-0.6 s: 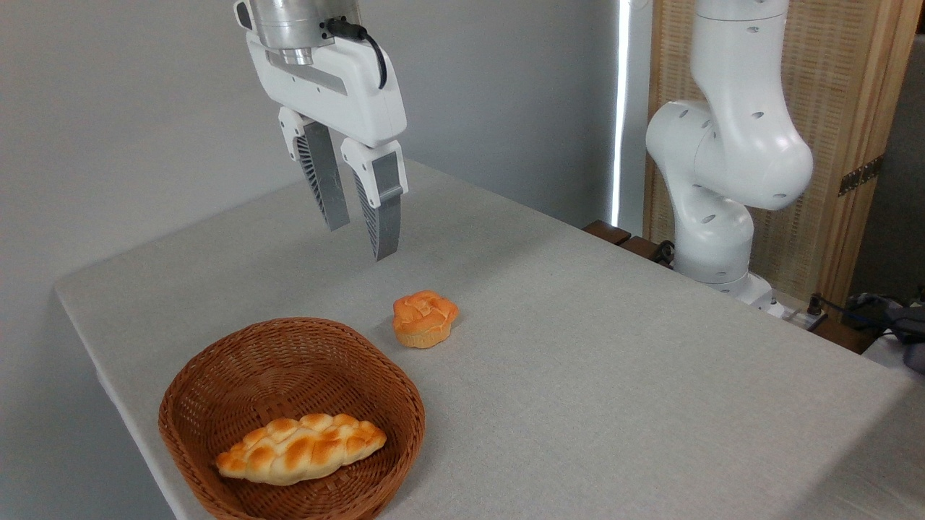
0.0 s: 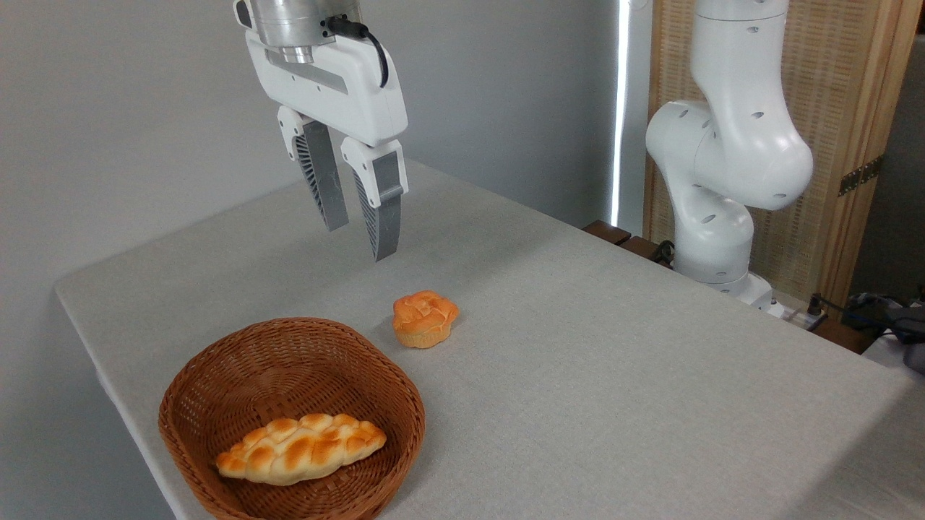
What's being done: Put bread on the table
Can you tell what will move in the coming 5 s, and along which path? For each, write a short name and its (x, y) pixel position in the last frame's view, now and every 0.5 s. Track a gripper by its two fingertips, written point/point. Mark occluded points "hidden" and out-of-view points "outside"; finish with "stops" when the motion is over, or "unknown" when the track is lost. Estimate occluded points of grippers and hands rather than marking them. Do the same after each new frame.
braided bread loaf: (301, 448) (301, 448) (301, 448) (301, 448) (301, 448) (301, 448) (301, 449) (299, 447) (290, 417) (313, 379) (390, 355)
white gripper with gray fingers: (340, 227)/(386, 257) (288, 261)/(332, 296) (237, 295)/(278, 336) (252, 342)/(286, 386) (290, 390)/(314, 435) (302, 410)/(317, 453) (306, 422)/(315, 464) (306, 431)/(312, 456) (300, 403)/(307, 420) (323, 362)/(333, 379) (398, 340)/(408, 357)

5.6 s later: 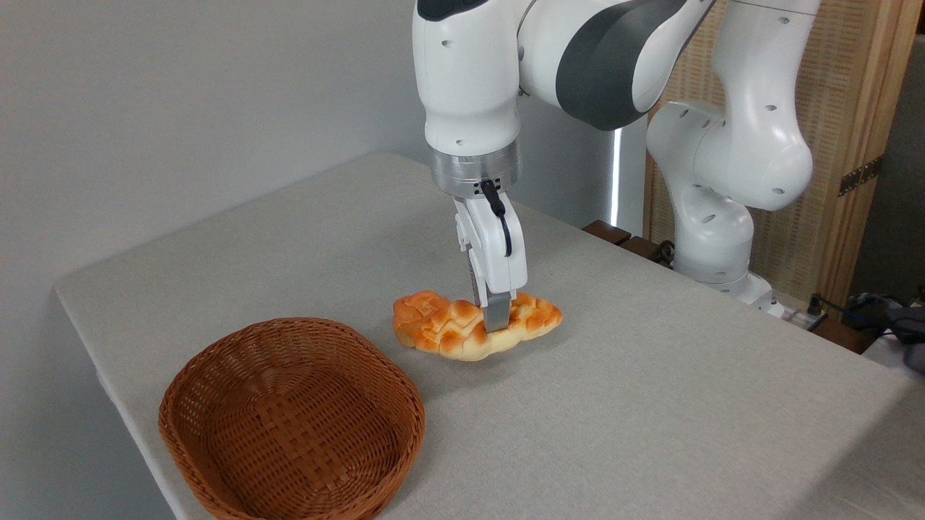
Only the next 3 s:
braided bread loaf: (483, 326) (488, 329) (507, 354) stops
white gripper with gray fingers: (487, 313)/(497, 329) (486, 309)/(503, 338) (480, 298)/(504, 344) (439, 276)/(473, 321) (361, 239)/(407, 275) (327, 217)/(373, 249) (337, 214)/(381, 244)

